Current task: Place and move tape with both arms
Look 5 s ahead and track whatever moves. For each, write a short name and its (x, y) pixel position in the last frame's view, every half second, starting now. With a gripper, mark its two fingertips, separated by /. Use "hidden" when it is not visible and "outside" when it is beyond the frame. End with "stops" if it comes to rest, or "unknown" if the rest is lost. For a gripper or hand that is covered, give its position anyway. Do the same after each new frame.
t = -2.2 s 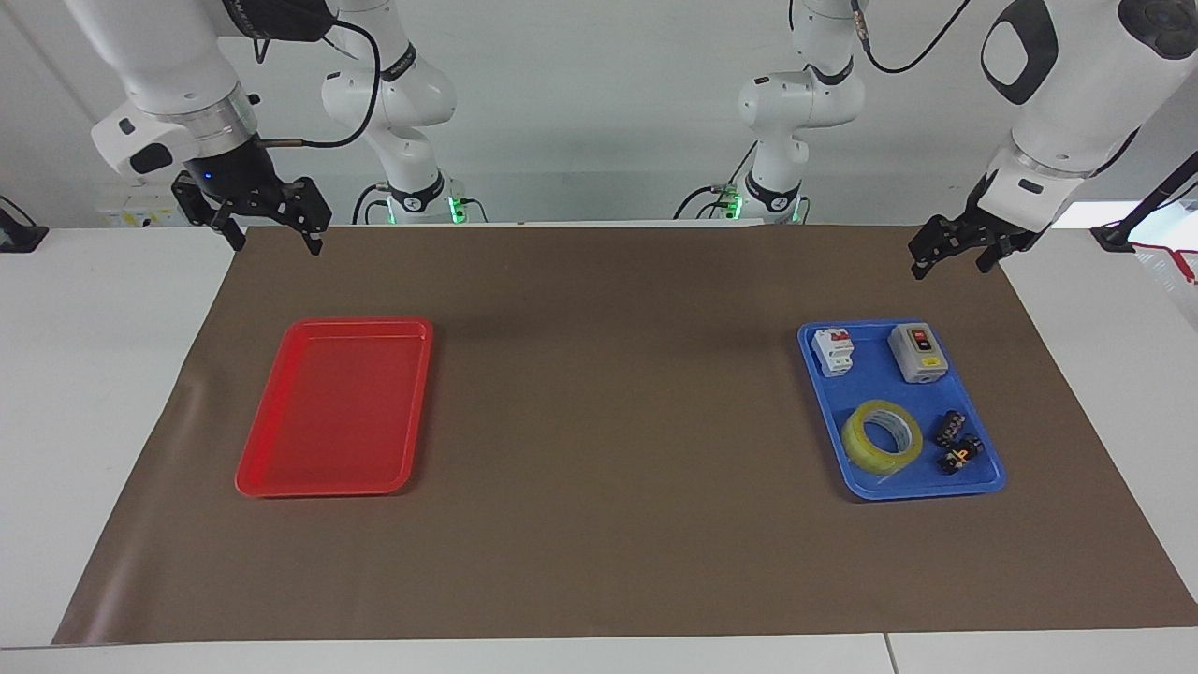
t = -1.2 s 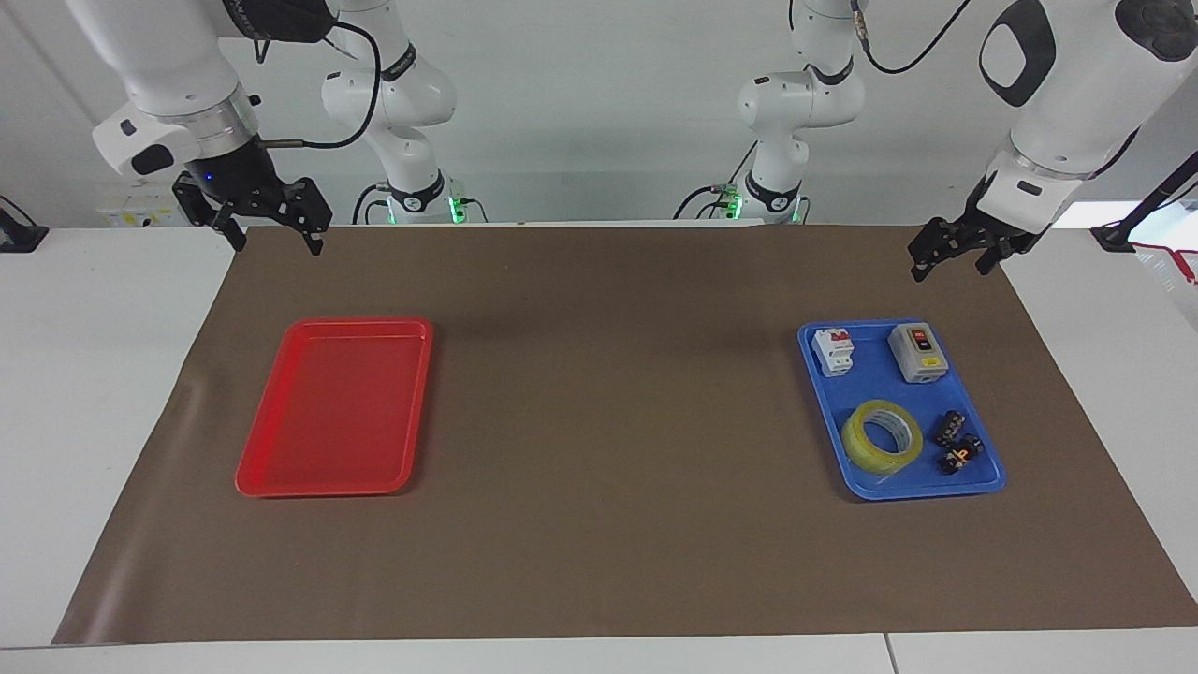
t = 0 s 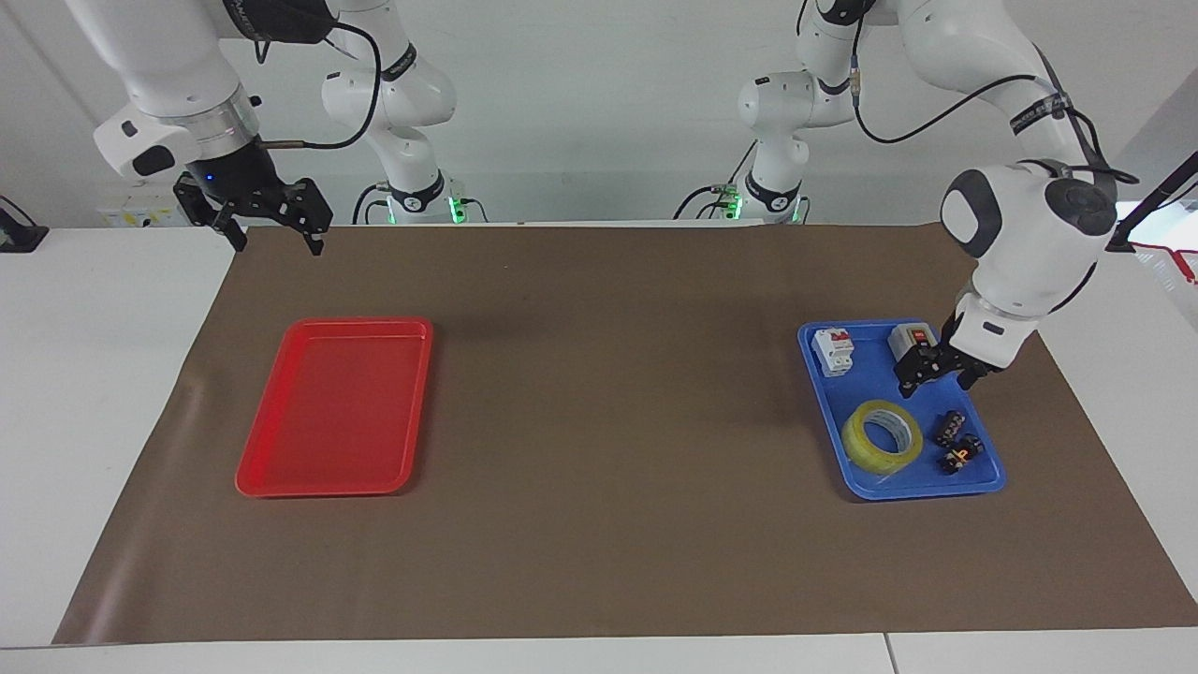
yellow tape roll: (882, 436) (882, 436) (882, 436) (882, 436) (874, 410) (752, 398) (650, 382) (625, 381) stops
robot's left gripper: (908, 394)/(962, 385) (900, 438)/(950, 429) (880, 435)/(926, 427) (900, 434)/(911, 432) (897, 409)/(908, 407) (768, 394)/(779, 391) (661, 372)/(671, 369) (639, 378)/(649, 375) (633, 382)/(664, 372) (716, 381)/(767, 365) (821, 360)/(875, 347)
robot's right gripper: (243, 245)/(314, 249) (243, 245)/(314, 249) (243, 245)/(314, 249) (243, 245)/(314, 249) (243, 245)/(314, 249) (243, 245)/(314, 249) (243, 245)/(314, 249) (243, 245)/(314, 249) (243, 245)/(314, 249) (243, 245)/(314, 249) (306, 275)/(379, 271)

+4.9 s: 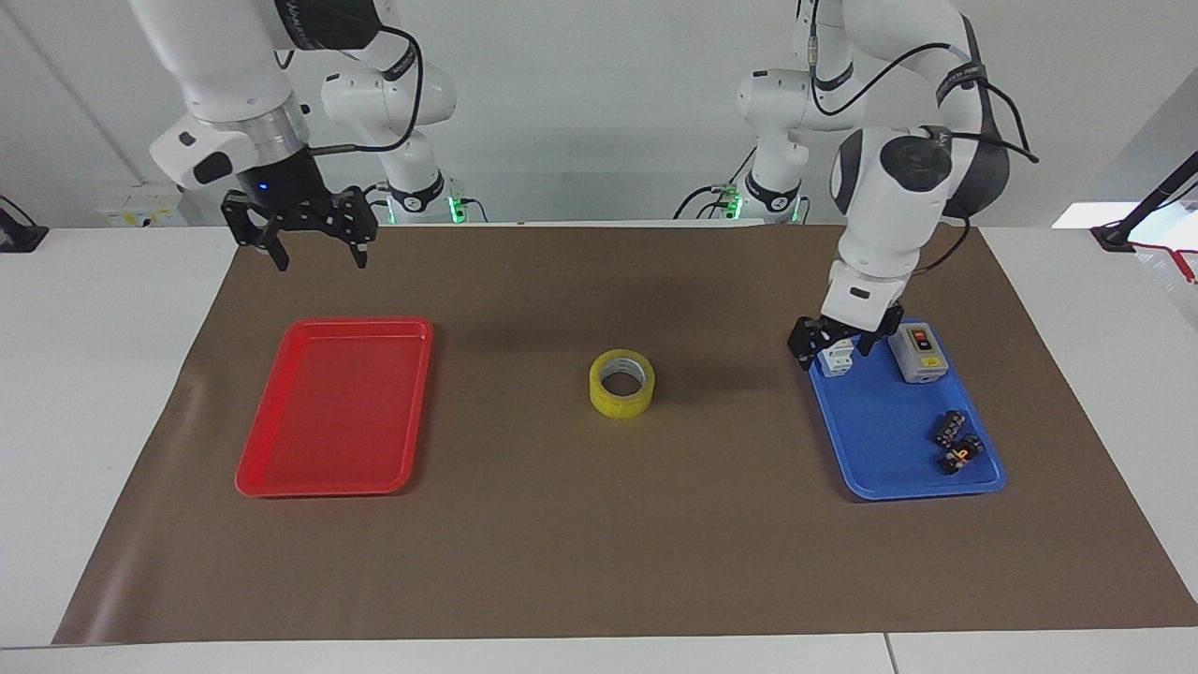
yellow tape roll: (622, 382) (622, 382) (622, 382) (622, 382) (622, 382) (621, 382) (618, 382) (583, 375) (458, 361) (355, 367) (326, 375)
robot's left gripper: (805, 366)/(858, 352) (868, 339)/(923, 326) (905, 324)/(962, 313) (925, 307)/(983, 296) (932, 289)/(992, 280) (937, 278)/(998, 270) (934, 267)/(995, 260) stops
robot's right gripper: (283, 264)/(356, 263) (454, 337)/(518, 333) (545, 374)/(601, 370) (563, 394)/(615, 388) (568, 392)/(616, 382) (571, 399)/(615, 389) (585, 400)/(598, 398) (564, 394)/(577, 392) (423, 365)/(438, 366) (311, 379)/(325, 379) (296, 386)/(309, 385)

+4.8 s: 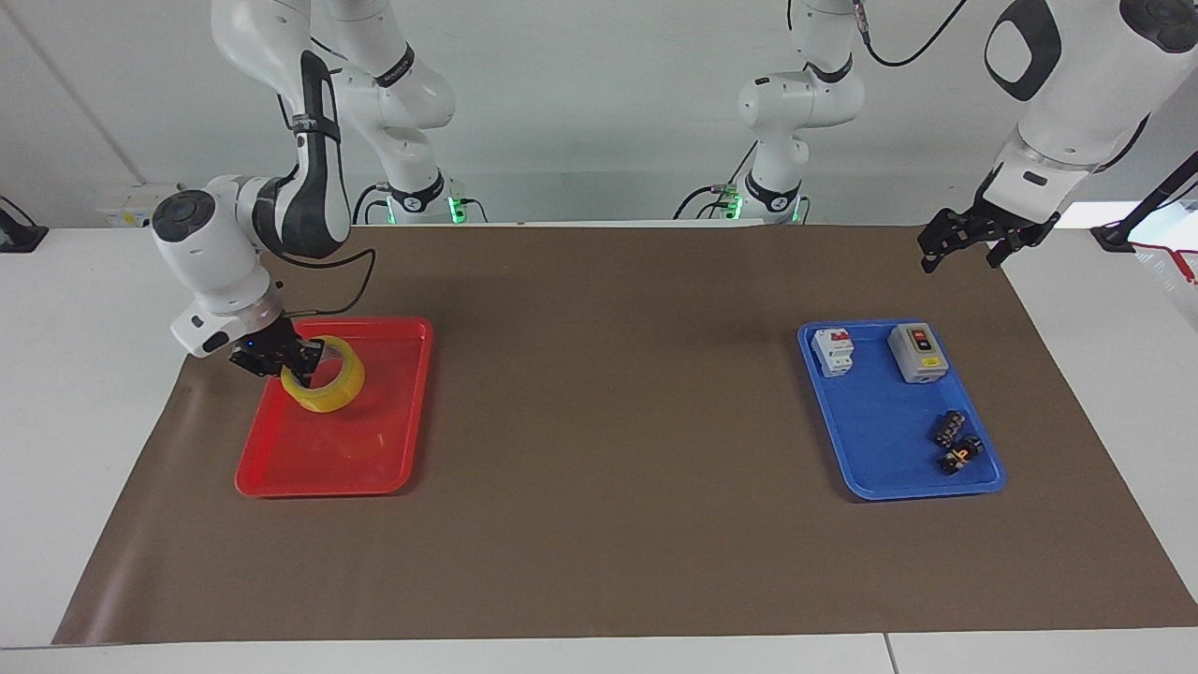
yellow tape roll: (322, 373) (334, 382) (343, 393) stops
robot's right gripper: (291, 384)/(305, 384) (304, 392)/(317, 391) (313, 403)/(326, 402) (300, 403)/(333, 401) (279, 380)/(338, 381) (269, 318)/(333, 325) (241, 233)/(310, 241) stops

